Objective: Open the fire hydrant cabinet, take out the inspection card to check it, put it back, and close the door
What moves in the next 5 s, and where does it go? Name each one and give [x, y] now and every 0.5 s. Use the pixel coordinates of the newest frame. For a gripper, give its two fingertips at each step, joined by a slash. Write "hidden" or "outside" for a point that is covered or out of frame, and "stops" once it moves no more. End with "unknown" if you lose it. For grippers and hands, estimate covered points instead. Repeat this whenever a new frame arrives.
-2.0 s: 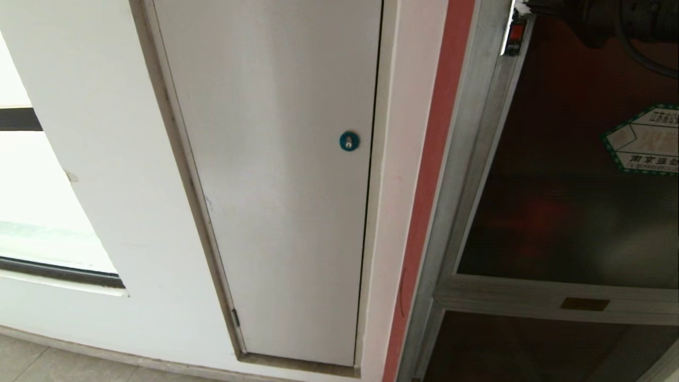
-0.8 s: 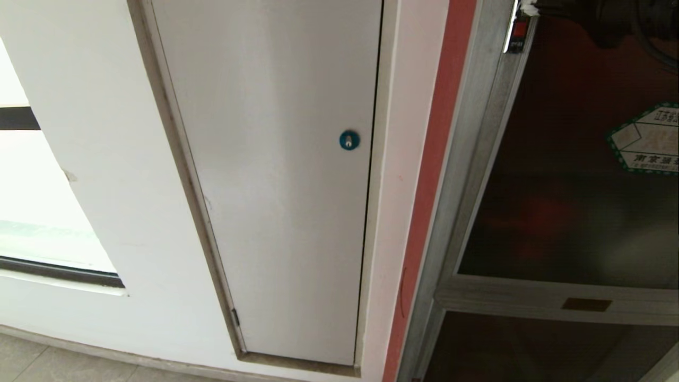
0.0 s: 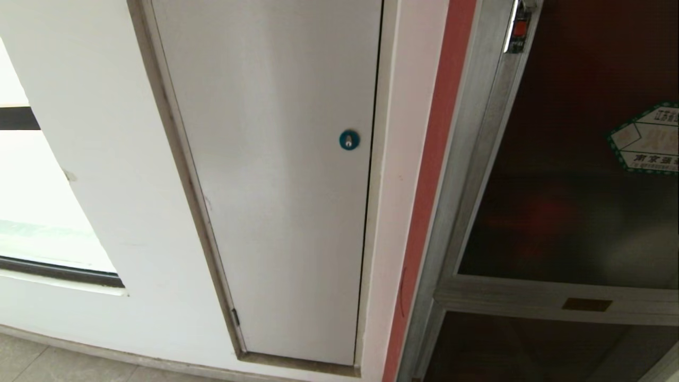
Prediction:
robot's right gripper: outside outside outside outside outside outside [510, 8]/[512, 8] [510, 7]/[511, 7] [512, 2]/[514, 2] outside outside

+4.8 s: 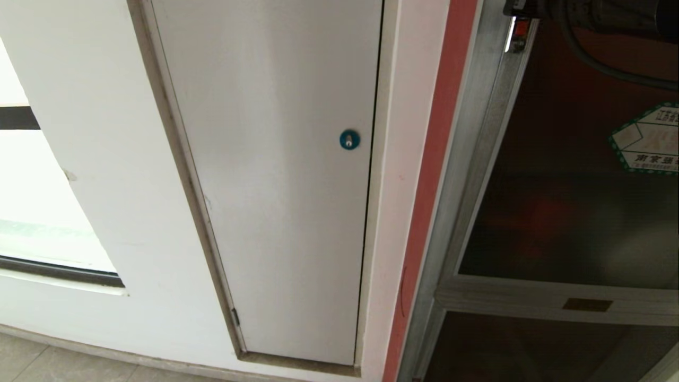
robot's right gripper: outside outside outside outside outside [524, 1]/[526, 1] [525, 3]/[527, 3] [523, 6]/[524, 6] [517, 17]/[519, 17] [512, 27]/[514, 27] [518, 27]/[520, 28]

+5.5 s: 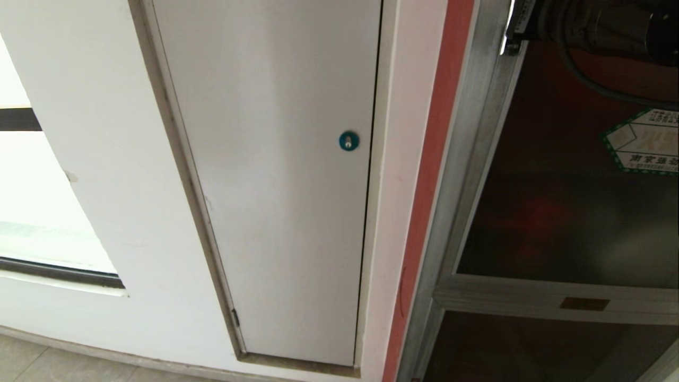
robot's right gripper: [520, 28]/[522, 28] [518, 32]/[520, 32] [514, 43]/[516, 43] [516, 41]/[518, 41] [523, 38]/[525, 38] [536, 29]/[537, 29] outside outside outside outside outside

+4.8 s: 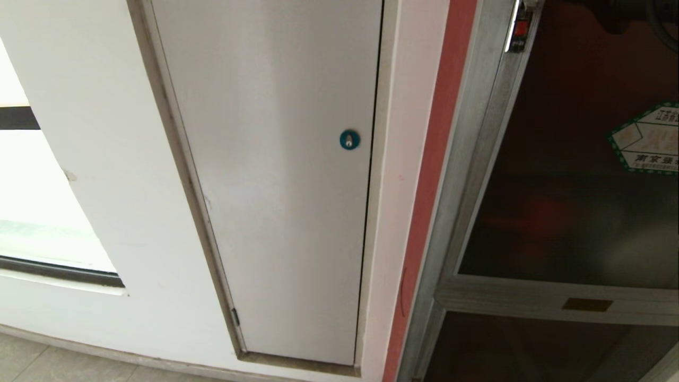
robot's right gripper: outside outside [529, 1]/[530, 2] [524, 11]/[525, 11] [523, 20]/[524, 21] [523, 23]/[524, 24] [523, 18]/[524, 19] outside outside outside [525, 3]/[526, 3]

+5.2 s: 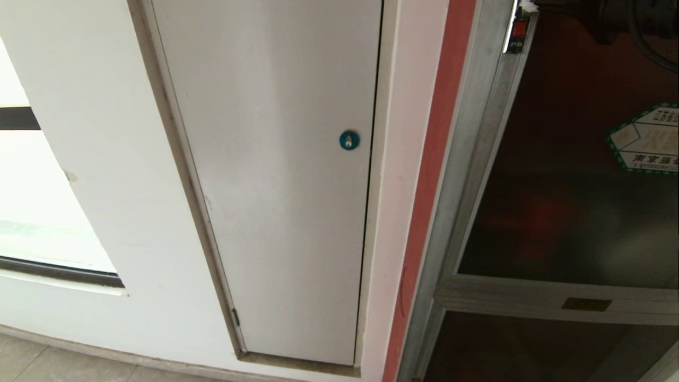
robot's right gripper: [525, 8]/[525, 8] [517, 19]/[518, 20] [515, 30]/[516, 31] [514, 38]/[515, 38] [513, 42]/[514, 43] [510, 45]/[511, 46] [513, 45]/[513, 46] [530, 36]/[531, 37] [558, 5]/[559, 6] outside outside

